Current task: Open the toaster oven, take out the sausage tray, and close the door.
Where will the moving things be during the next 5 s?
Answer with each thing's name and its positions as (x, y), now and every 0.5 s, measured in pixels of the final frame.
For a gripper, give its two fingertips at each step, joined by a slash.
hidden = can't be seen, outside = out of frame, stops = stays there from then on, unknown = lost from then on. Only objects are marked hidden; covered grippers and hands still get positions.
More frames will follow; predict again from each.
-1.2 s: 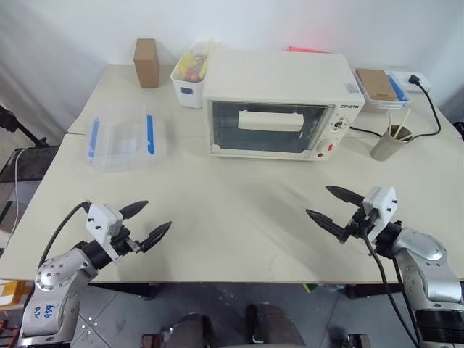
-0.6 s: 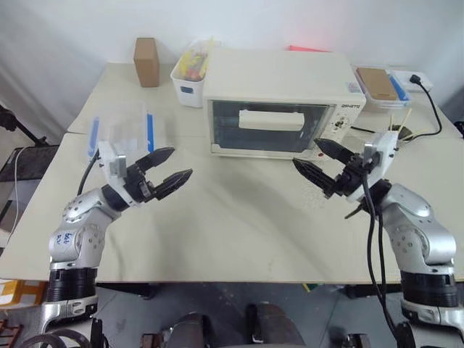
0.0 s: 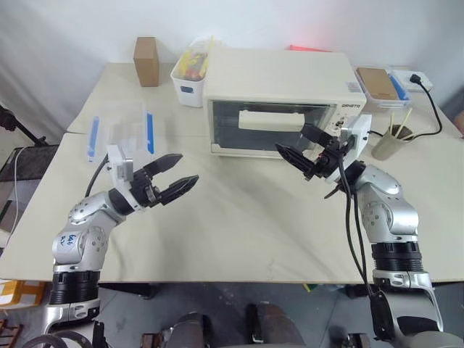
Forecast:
glass oven door with white handle: (268, 129) (263, 151) (264, 154) (260, 172) (258, 181) (256, 180) (253, 179) (249, 178) (246, 176) (247, 175) (250, 174)
metal baking tray: hidden (263, 102) (263, 102) (263, 102) (263, 102) (261, 101) (257, 100) (251, 98) (250, 108) (250, 131) (256, 147)
red sausage: hidden hidden hidden hidden hidden hidden hidden hidden (259, 101) (262, 117) (270, 151)
left gripper: (183, 155)/(199, 176) (182, 126)/(192, 134) (212, 132)/(215, 137) (228, 172)/(229, 175) (220, 180)/(228, 190) (199, 173)/(218, 190) (200, 160)/(221, 177) (211, 121)/(229, 135) (213, 110)/(230, 122) (215, 108)/(230, 118) (198, 126)/(209, 134)
right gripper: (299, 128)/(276, 144) (293, 164)/(272, 194) (296, 171)/(275, 201) (360, 184)/(329, 206) (344, 154)/(311, 176) (289, 124)/(273, 134) (270, 113)/(266, 120) (263, 109)/(262, 115) (262, 123)/(262, 127) (267, 149)/(268, 153) (275, 165)/(275, 170)

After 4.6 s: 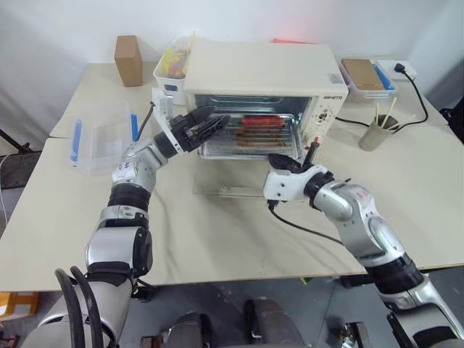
glass oven door with white handle: (247, 175) (251, 174) (251, 175) (252, 175) (252, 175) (252, 175) (251, 175) (254, 178) (255, 170) (260, 150) (276, 127)
metal baking tray: (250, 136) (257, 150) (247, 160) (240, 166) (224, 175) (180, 183) (145, 189) (137, 194) (133, 189) (129, 186) (192, 196)
red sausage: (262, 121) (272, 159) (262, 169) (257, 175) (243, 182) (206, 184) (179, 183) (175, 187) (167, 179) (160, 173) (220, 195)
left gripper: (215, 107)/(231, 117) (194, 130)/(203, 138) (206, 146)/(207, 151) (213, 163)/(210, 166) (200, 178)/(197, 182) (159, 191)/(157, 196) (129, 201)/(126, 206) (124, 207)/(122, 212) (121, 203)/(121, 209) (118, 200)/(118, 206) (170, 204)/(167, 209)
right gripper: (268, 154)/(269, 159) (276, 168)/(277, 173) (266, 176)/(268, 181) (262, 182)/(264, 187) (271, 181)/(267, 199) (300, 186)/(297, 200) (311, 186)/(311, 189) (304, 175)/(304, 178) (300, 178)/(300, 181) (312, 158)/(312, 161) (326, 194)/(318, 215)

